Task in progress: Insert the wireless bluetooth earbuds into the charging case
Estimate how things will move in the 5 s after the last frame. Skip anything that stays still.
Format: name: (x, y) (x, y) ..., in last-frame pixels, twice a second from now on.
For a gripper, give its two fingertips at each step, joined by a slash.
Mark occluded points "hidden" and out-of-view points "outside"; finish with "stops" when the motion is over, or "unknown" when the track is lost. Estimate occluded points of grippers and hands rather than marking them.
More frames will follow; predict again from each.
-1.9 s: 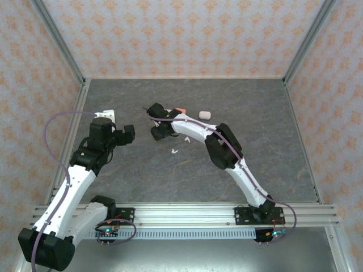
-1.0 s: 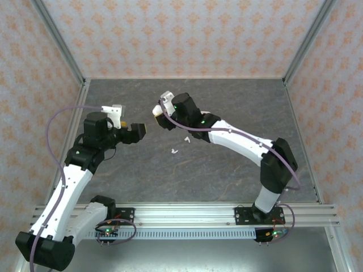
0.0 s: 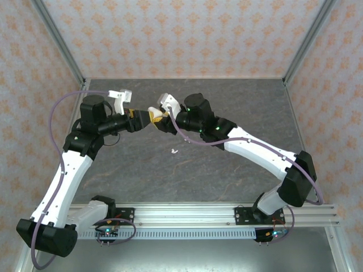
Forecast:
robot's left gripper: (145, 113)/(153, 114) (151, 115)/(154, 115) (150, 117)/(151, 118) (151, 119)/(153, 120) (152, 119)/(154, 121) (153, 119)/(154, 120) (153, 119)/(155, 121) (153, 118)/(155, 120) (153, 119)/(155, 120) (155, 120)/(156, 121) (151, 121)/(153, 123)
robot's right gripper: (154, 119)/(158, 112) (153, 119)/(157, 111) (157, 121)/(165, 107) (164, 109)/(172, 102) (159, 111)/(166, 106) (156, 107)/(164, 103) (162, 108)/(170, 104) (160, 118)/(169, 111) (161, 116)/(170, 110) (162, 112)/(171, 106) (171, 117)/(180, 113)

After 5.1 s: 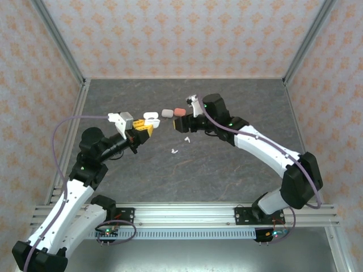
white charging case: (151, 120) (150, 119) (148, 120) (148, 120) (148, 120) (148, 120) (147, 119) (147, 117) (148, 113) stops
white earbud: (174, 151) (174, 151) hidden hidden hidden (173, 154) hidden hidden hidden (153, 113) hidden
robot's left gripper: (149, 123)/(151, 125) (148, 122)/(150, 124) (146, 123)/(148, 125) (146, 123)/(148, 125) (146, 123)/(148, 125) (146, 123)/(148, 125) (146, 123)/(148, 125) (146, 121)/(148, 122) (147, 117)/(149, 118) (150, 116)/(152, 118) (151, 116)/(153, 118)
robot's right gripper: (174, 123)/(182, 120) (169, 146)/(178, 143) (168, 152)/(177, 149) (169, 156)/(176, 152) (169, 158)/(177, 153) (168, 153)/(176, 148) (171, 151)/(175, 149) (170, 142)/(174, 140) (166, 103)/(171, 101) (155, 107)/(159, 104) (151, 109)/(155, 107)

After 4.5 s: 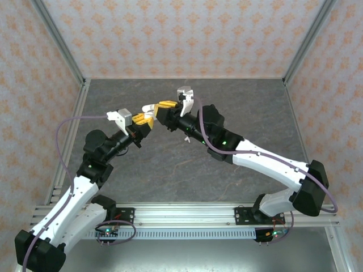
robot's right gripper: (156, 106)/(160, 104) (151, 109)/(156, 107) (149, 108)/(154, 106) (151, 110)/(156, 108) (151, 111)/(158, 109) (175, 96)/(190, 94) (190, 136)/(203, 134) (181, 135)/(192, 133) (183, 139)/(190, 137) (186, 139)/(190, 138) (184, 115)/(188, 114)

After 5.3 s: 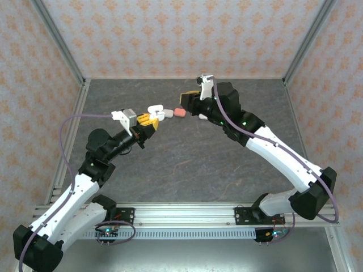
white charging case: (156, 113) (159, 114) (159, 114) (159, 114) (159, 114) (159, 114) (159, 113) (159, 115) (163, 117) (169, 118) (174, 127)
robot's left gripper: (155, 116)/(157, 118) (158, 117)/(160, 119) (158, 117)/(160, 119) (158, 117)/(160, 119) (158, 117)/(160, 119) (157, 117)/(159, 119) (157, 118)/(159, 120) (157, 117)/(159, 120) (159, 117)/(161, 119) (166, 119)/(168, 119) (171, 125)/(174, 125)
robot's right gripper: (182, 95)/(187, 94) (166, 100)/(170, 98) (163, 103)/(168, 101) (162, 107)/(166, 105) (159, 111)/(166, 107) (168, 101)/(180, 96) (158, 115)/(163, 110) (158, 115)/(162, 110) (167, 107)/(176, 101) (206, 109)/(224, 114) (208, 114)/(227, 118)

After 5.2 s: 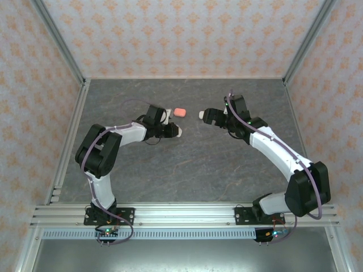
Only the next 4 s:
robot's left gripper: (175, 132)/(177, 132) (171, 132)/(179, 131) (150, 117)/(164, 118) (121, 119)/(141, 119) (115, 119)/(138, 119) (114, 124)/(136, 124) (117, 123)/(138, 125) (114, 128)/(135, 130) (111, 129)/(131, 129)
robot's right gripper: (207, 115)/(226, 119) (208, 117)/(227, 120) (231, 108)/(251, 114) (249, 122)/(268, 129) (242, 127)/(261, 130) (246, 125)/(265, 129) stops

